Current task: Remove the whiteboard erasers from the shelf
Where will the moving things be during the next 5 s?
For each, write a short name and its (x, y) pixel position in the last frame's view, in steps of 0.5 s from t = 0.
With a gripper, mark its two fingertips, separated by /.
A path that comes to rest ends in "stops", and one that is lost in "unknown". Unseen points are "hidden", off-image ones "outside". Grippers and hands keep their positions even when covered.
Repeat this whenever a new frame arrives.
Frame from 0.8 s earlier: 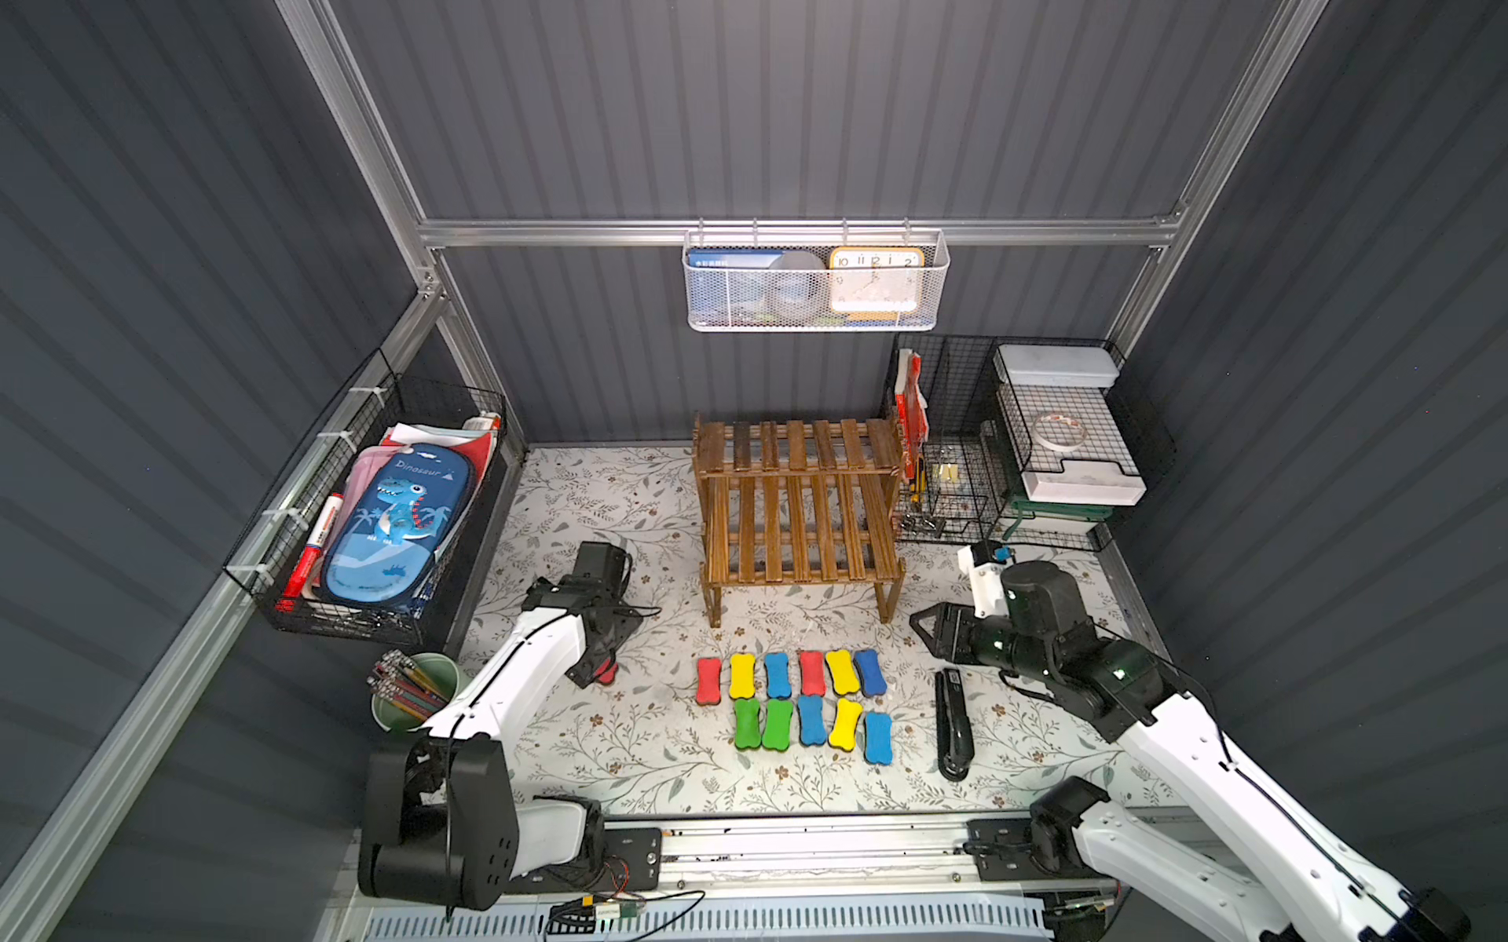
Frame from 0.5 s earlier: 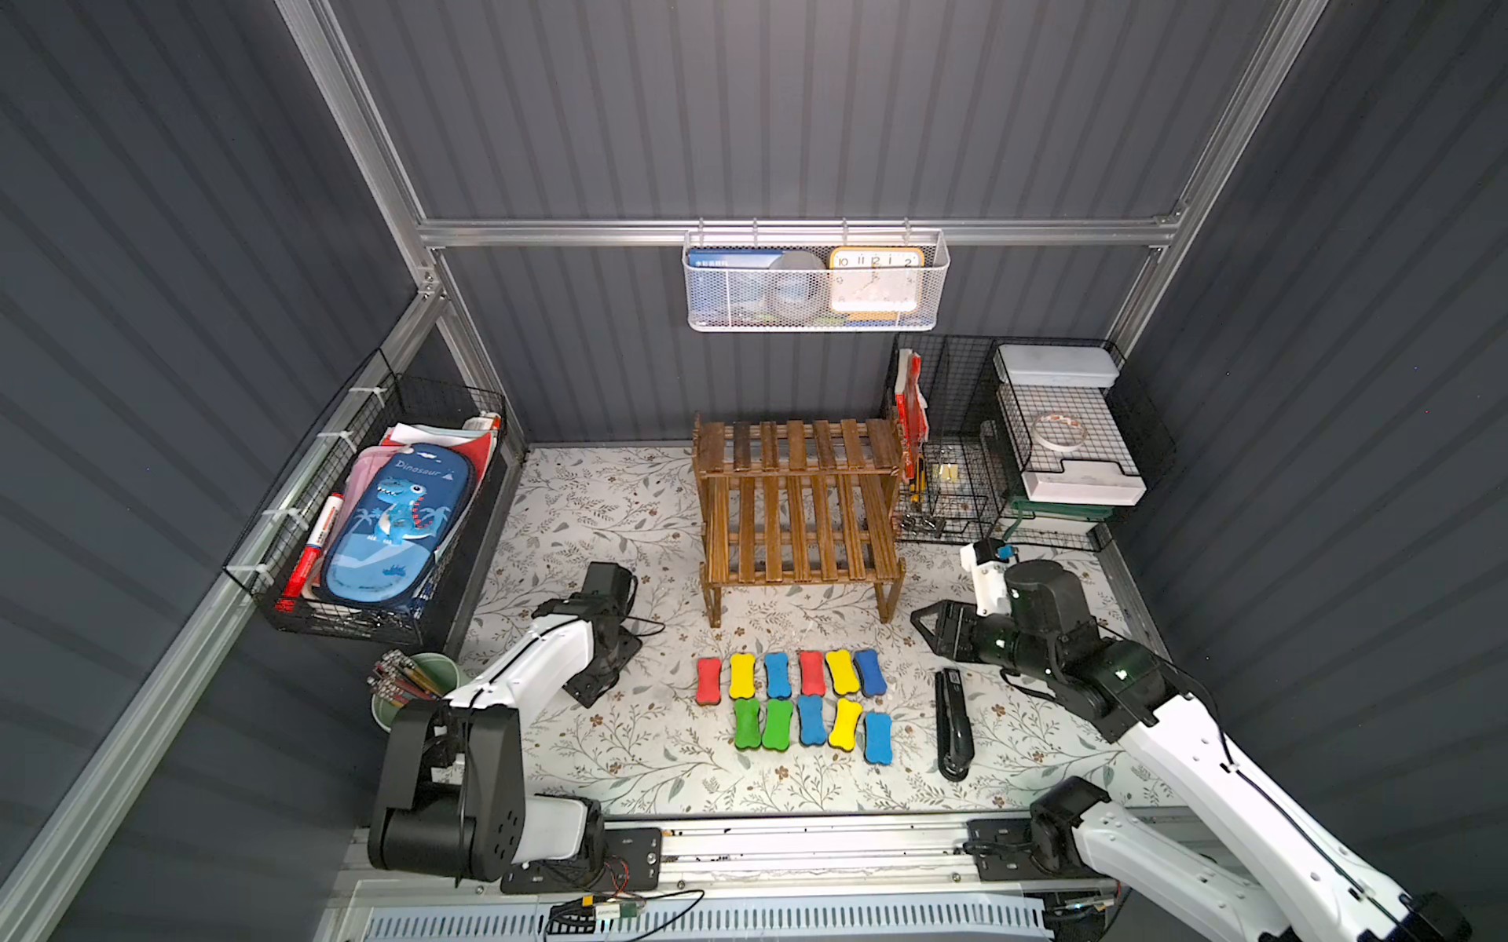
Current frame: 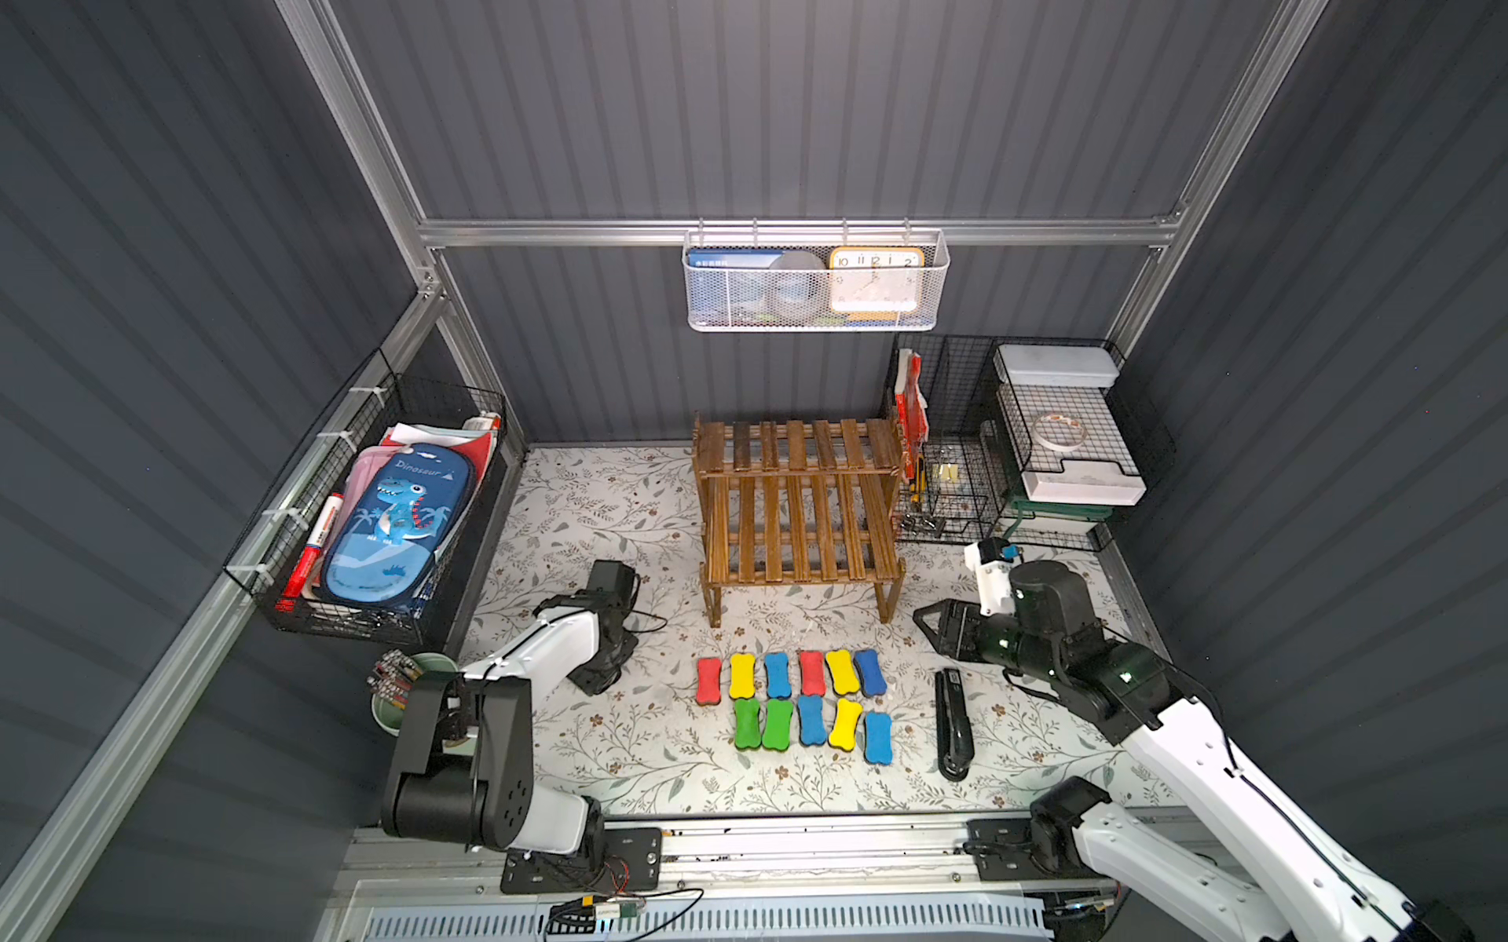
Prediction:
left gripper: (587, 692)/(613, 676) (630, 736)/(658, 723) (669, 755)/(699, 747) (684, 756)/(722, 753) (695, 692)/(737, 681) (619, 623)/(677, 611) (561, 593)/(637, 582) (571, 582)/(649, 570) stops
right gripper: (914, 615)/(931, 645) (914, 617)/(931, 647) (914, 617)/(931, 648) (914, 617)/(931, 648) (920, 608)/(939, 643) (934, 593)/(950, 633) (949, 582)/(960, 626) (963, 574)/(964, 615) (987, 561)/(1050, 578) stops

